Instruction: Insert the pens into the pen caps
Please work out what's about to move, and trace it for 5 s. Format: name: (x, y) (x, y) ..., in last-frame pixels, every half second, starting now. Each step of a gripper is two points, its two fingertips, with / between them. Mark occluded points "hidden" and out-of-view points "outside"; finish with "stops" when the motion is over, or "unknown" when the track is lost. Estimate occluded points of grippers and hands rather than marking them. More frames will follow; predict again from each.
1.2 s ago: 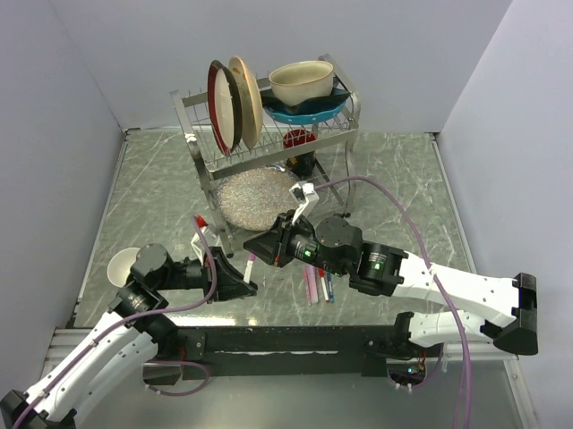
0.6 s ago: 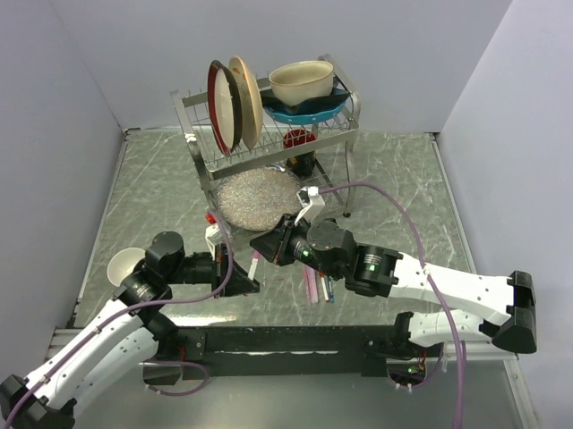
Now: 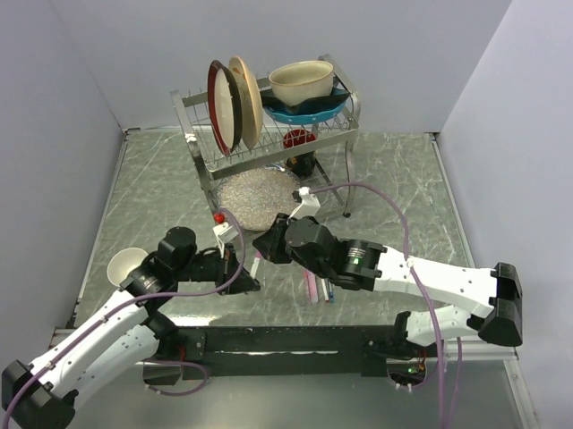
white pen with pink cap: (255, 266) (251, 267) (249, 270) (248, 273) (245, 278) (245, 280) (240, 249) (254, 244) (277, 275) (289, 289) (291, 290)
robot's left gripper: (258, 284)/(259, 284) (254, 283)/(255, 284) (253, 283)/(254, 284) (252, 287)/(252, 288) (249, 297)/(249, 297) (246, 301)/(247, 302) (252, 266)/(252, 267) (264, 268)/(265, 268) (278, 290)/(281, 290) (278, 300)/(285, 299) (270, 262)/(293, 264)
robot's right gripper: (254, 245)/(257, 245) (250, 248)/(253, 248) (244, 250)/(247, 250) (245, 254)/(247, 254) (242, 264)/(244, 263) (239, 268)/(241, 267) (241, 284)/(251, 281) (281, 290)/(302, 289) (302, 284)/(323, 288) (305, 284)/(327, 288) (304, 285)/(328, 286)

